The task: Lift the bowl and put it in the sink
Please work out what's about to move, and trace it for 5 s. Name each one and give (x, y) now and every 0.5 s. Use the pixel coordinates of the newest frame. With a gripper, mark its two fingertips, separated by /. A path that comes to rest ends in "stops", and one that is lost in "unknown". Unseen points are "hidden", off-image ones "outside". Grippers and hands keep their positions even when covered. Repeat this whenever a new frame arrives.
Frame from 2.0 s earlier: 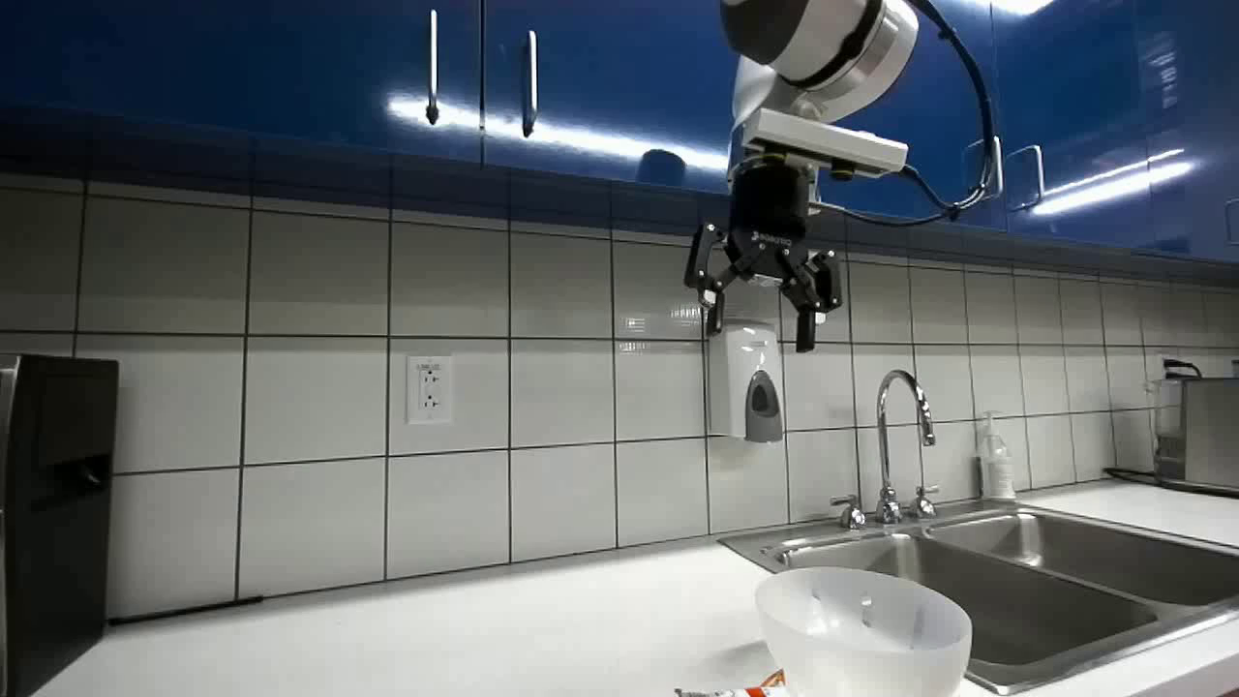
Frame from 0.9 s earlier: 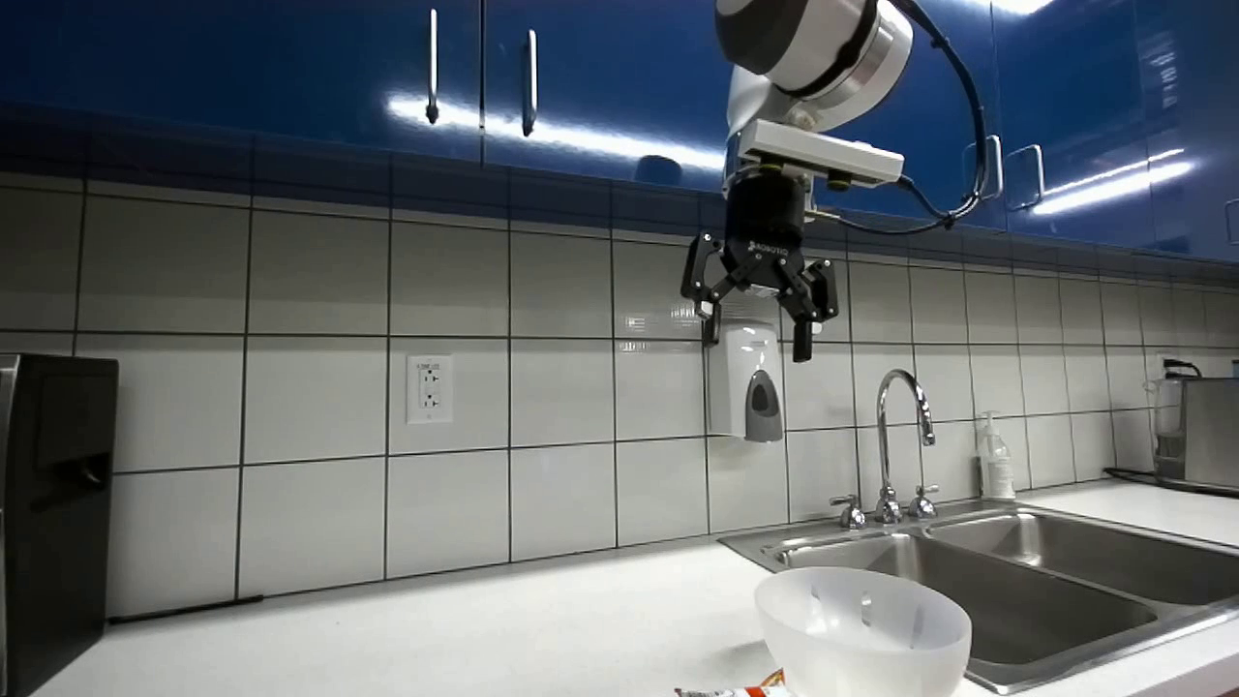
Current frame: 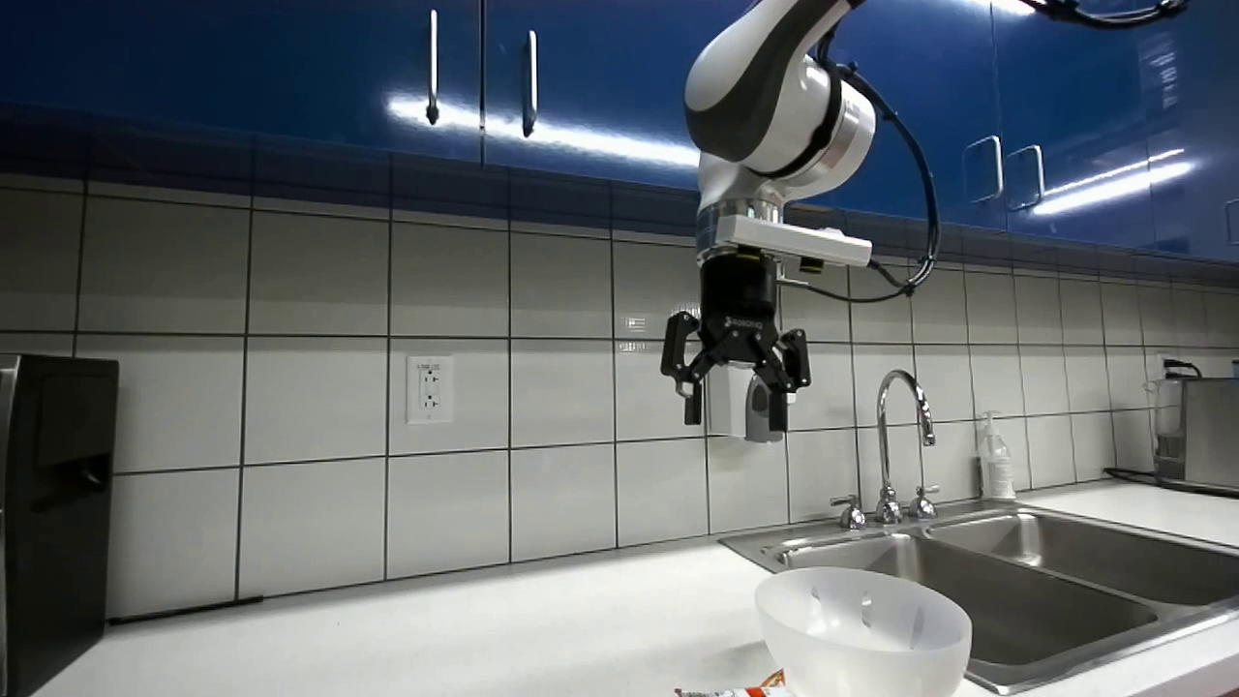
gripper: (774, 430)/(698, 424) (782, 465)/(709, 466) (786, 500)/(713, 502) (789, 539)/(715, 544) (791, 570)/(718, 578) (799, 600)/(727, 613) (805, 619)/(733, 633) (806, 622)/(734, 637) (803, 640)/(740, 654) (777, 645)/(758, 649) (769, 638)/(765, 639)

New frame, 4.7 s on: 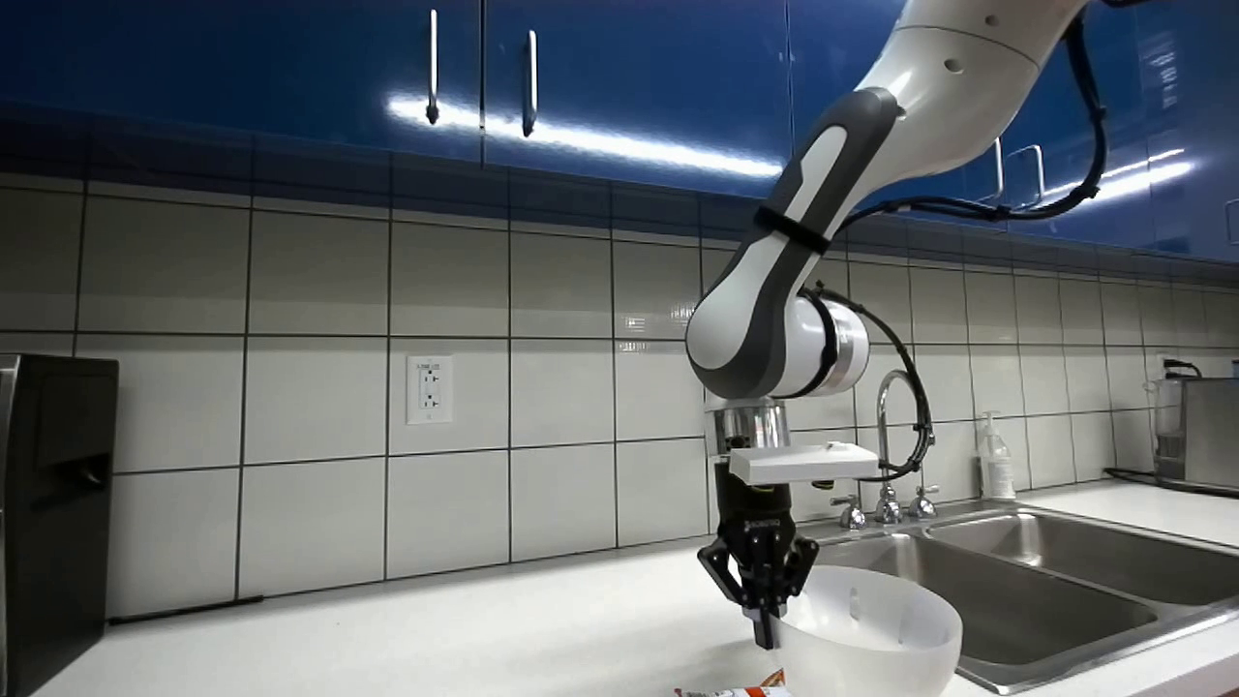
translucent white bowl: (861, 639) (853, 619) (845, 599) (850, 570) (880, 535) (913, 526) (938, 539) (956, 559) (962, 589) (963, 614) (960, 627)
gripper: (771, 644)/(765, 645) (771, 632)/(767, 634) (768, 594)/(765, 595) (773, 562)/(769, 563) (807, 519)/(803, 520) (841, 514)/(837, 514) (869, 524)/(865, 524) (890, 545)/(886, 545) (894, 581)/(891, 581) (896, 598)/(893, 599) (910, 594)/(882, 597)

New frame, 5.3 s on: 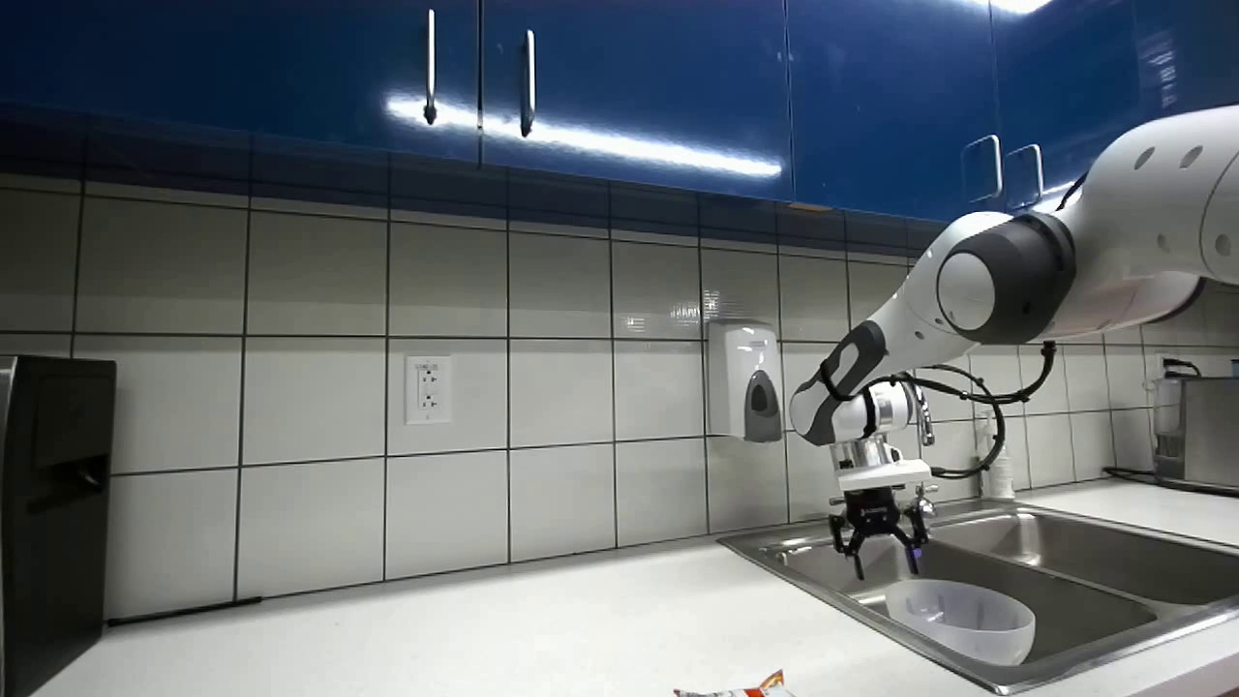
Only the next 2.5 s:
gripper: (914, 575)/(866, 581) (906, 537)/(854, 543) (911, 527)/(857, 532) (919, 527)/(861, 531) (936, 541)/(874, 546) (969, 554)/(901, 558)

